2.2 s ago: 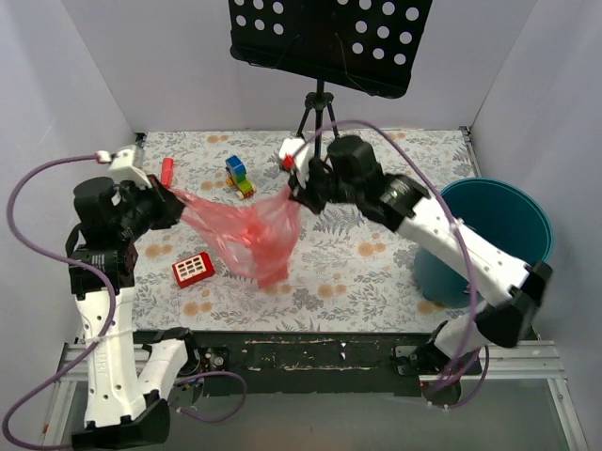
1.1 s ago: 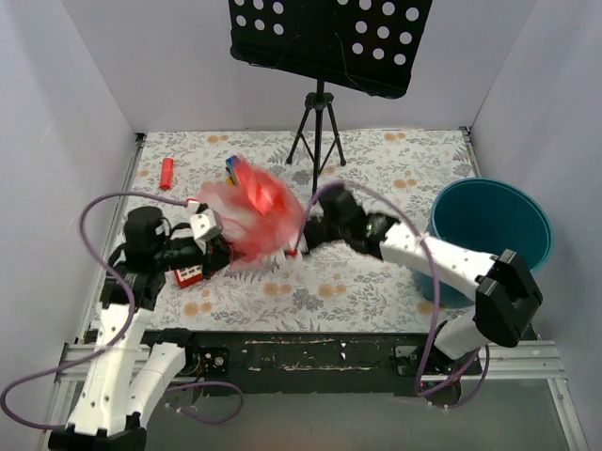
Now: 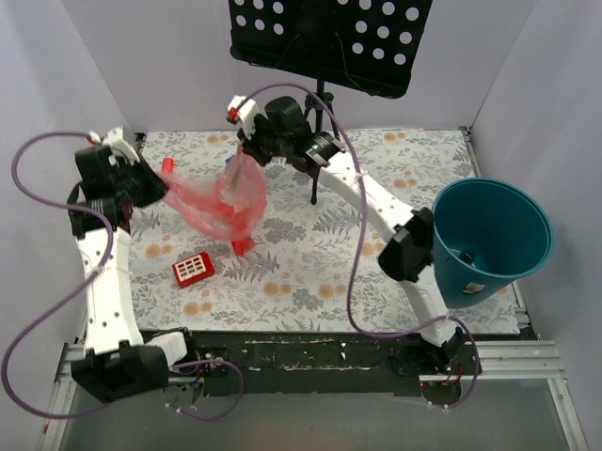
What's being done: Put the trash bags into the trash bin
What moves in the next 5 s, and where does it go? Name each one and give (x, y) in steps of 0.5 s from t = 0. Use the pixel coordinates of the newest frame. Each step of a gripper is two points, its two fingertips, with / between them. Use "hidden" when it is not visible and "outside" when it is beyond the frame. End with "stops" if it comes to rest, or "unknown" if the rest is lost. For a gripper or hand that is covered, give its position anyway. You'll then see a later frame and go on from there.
red plastic trash bag: (222, 202) (188, 59) (280, 295) (266, 245) (263, 214) (265, 200) (264, 194) (233, 190) (202, 187) (175, 172) (159, 172)
robot's left gripper: (166, 185)/(168, 184) (173, 135)/(175, 136) (256, 269)/(257, 271) (206, 216)/(226, 231) (211, 199)/(234, 237) (236, 179)/(260, 203) (255, 179)/(256, 181) (207, 164)/(209, 165) (181, 154)/(182, 153) (153, 129)/(155, 129) (130, 127)/(132, 127)
robot's right gripper: (245, 149)/(245, 149) (253, 88)/(253, 88) (302, 282)/(302, 282) (288, 199)/(288, 199) (258, 168)/(258, 168) (270, 152)/(270, 152) (278, 149)/(278, 149) (296, 185)/(313, 167) (288, 221)/(294, 199) (237, 234)/(242, 205) (191, 213)/(195, 189)

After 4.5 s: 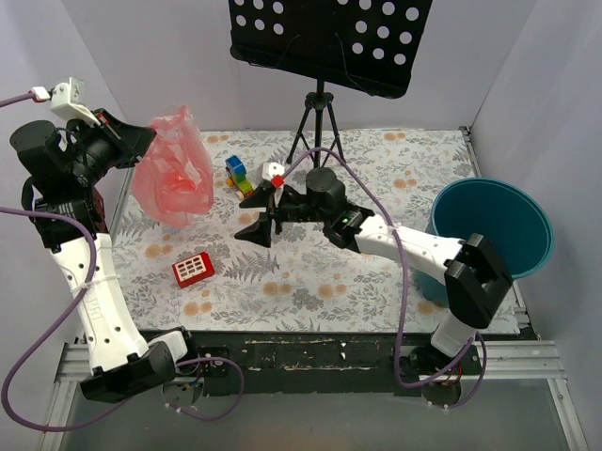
red plastic trash bag: (173, 170) (157, 172) (147, 173) (141, 173) (143, 178) (207, 207) (229, 205) (167, 74) (252, 255) (273, 284) (192, 164)
robot's left gripper: (152, 129)/(154, 129) (129, 127)/(131, 126) (119, 124)/(121, 123) (116, 121)/(118, 121) (116, 122)/(118, 121) (162, 202)/(163, 202) (192, 215)/(192, 214) (118, 71)/(121, 73) (231, 261)/(231, 262) (219, 239)/(220, 240) (139, 127)/(141, 127)
robot's right gripper: (235, 233)/(240, 204) (190, 214)/(194, 190) (177, 222)/(180, 197) (154, 236)/(156, 219) (147, 211)/(148, 210) (272, 217)/(272, 217) (267, 194)/(267, 194) (226, 36)/(226, 36) (340, 330)/(340, 330) (300, 253)/(300, 253) (225, 123)/(225, 123)

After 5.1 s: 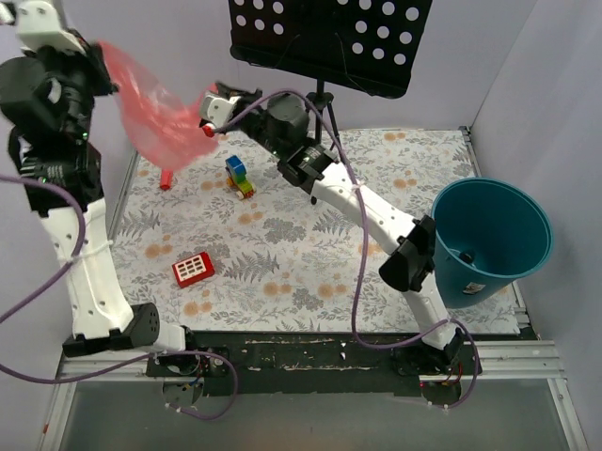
red plastic trash bag: (160, 118) (233, 186) (265, 280) (255, 224) (247, 187) (227, 143) (182, 83) (270, 205) (310, 263) (296, 266) (263, 247)
robot's left gripper: (98, 45)/(101, 45) (216, 241)/(217, 243) (224, 266)/(225, 268) (177, 197)/(178, 196) (166, 156)/(168, 156) (185, 174)/(186, 174) (67, 4)/(71, 5) (233, 231)/(234, 231) (240, 264)/(240, 264) (237, 268)/(238, 267) (229, 212)/(229, 211)
robot's right gripper: (215, 83)/(215, 83) (287, 223)/(287, 223) (305, 261)/(305, 261) (295, 164)/(295, 164) (298, 173)/(298, 173) (280, 181)/(280, 181) (245, 25)/(245, 25) (308, 294)/(308, 294) (339, 305)/(336, 296) (343, 329)/(331, 300) (345, 310)/(347, 285)

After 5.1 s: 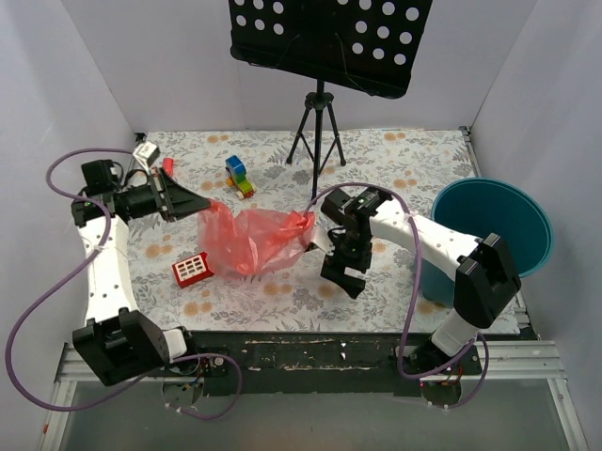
red plastic trash bag: (252, 241) (215, 217) (190, 223) (184, 222) (141, 199) (121, 129) (192, 142) (271, 171) (281, 166) (276, 156) (291, 170)
teal trash bin: (484, 241) (484, 241) (484, 241) (477, 240) (350, 226) (291, 231) stops
robot's left gripper: (211, 202)/(211, 201) (145, 185)/(145, 184) (158, 201)/(158, 201) (152, 194)/(152, 193) (119, 142)/(119, 142) (127, 56)/(128, 57) (222, 69)/(222, 72) (315, 116)/(315, 118) (319, 88)/(319, 91) (308, 63)/(309, 66) (329, 149)/(328, 152)
robot's right gripper: (352, 297)/(356, 271) (377, 290)/(378, 259) (412, 206)/(436, 173) (426, 252)/(432, 243) (343, 255)/(343, 253) (304, 279)/(296, 251) (338, 204)/(351, 165) (373, 173)/(397, 141) (370, 164)/(397, 133) (369, 159)/(397, 129) (351, 204)/(369, 171)

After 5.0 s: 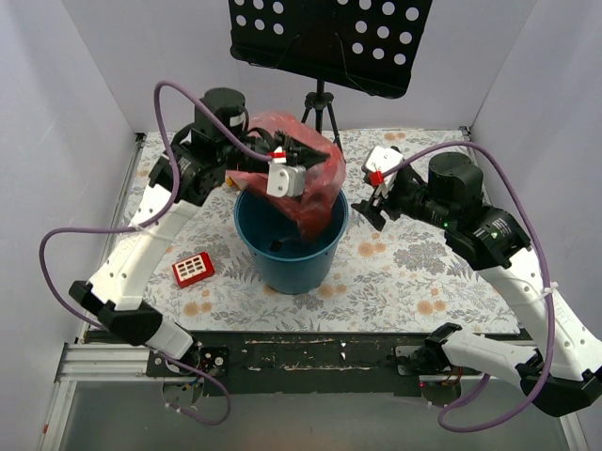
red plastic trash bag: (293, 171) (296, 189) (289, 201) (290, 204) (290, 206) (288, 207) (277, 214) (267, 221) (273, 215) (274, 211) (273, 208)
robot's left gripper: (329, 155)/(329, 157) (341, 183)/(341, 185) (282, 195)/(290, 237) (209, 142)/(244, 147) (208, 162)/(228, 158) (214, 182)/(230, 181) (207, 184)/(224, 192) (194, 222)/(213, 227) (180, 207)/(208, 205) (212, 188)/(230, 183) (217, 176)/(231, 165)
robot's right gripper: (351, 203)/(369, 171) (354, 163)/(379, 127) (346, 164)/(369, 131) (307, 175)/(324, 149) (296, 198)/(304, 171) (292, 188)/(292, 188) (228, 187)/(228, 187) (199, 217)/(204, 211) (227, 219)/(234, 190) (271, 167)/(283, 133) (293, 192)/(302, 163)

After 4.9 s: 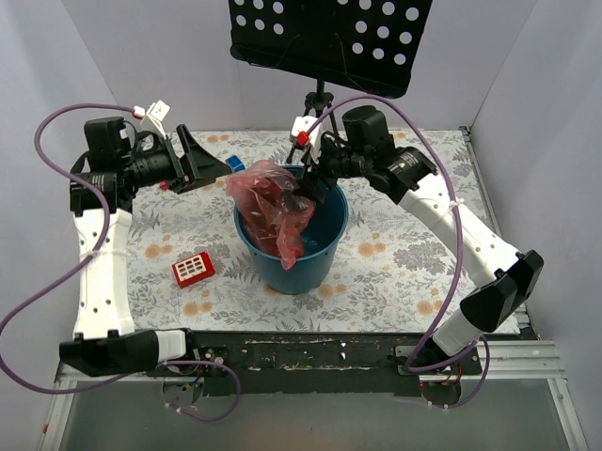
red plastic trash bag: (273, 208) (275, 206) (281, 201) (282, 192) (286, 196) (295, 198) (295, 197) (273, 188) (271, 191) (273, 193) (278, 184)
robot's left gripper: (216, 178)/(230, 168) (245, 189)/(257, 184) (247, 185)/(248, 185) (227, 184)/(229, 184) (215, 177)/(217, 178) (207, 142)/(233, 143) (257, 175)/(271, 175) (215, 156)/(217, 155) (233, 185)/(234, 184) stops
robot's right gripper: (292, 190)/(301, 161) (291, 182)/(295, 170) (299, 143)/(299, 143) (316, 127)/(316, 127) (337, 141)/(337, 141) (332, 150)/(332, 150) (331, 149)/(331, 149) (333, 145)/(333, 145) (326, 149)/(337, 141) (306, 170)/(319, 158) (318, 161)/(318, 161)

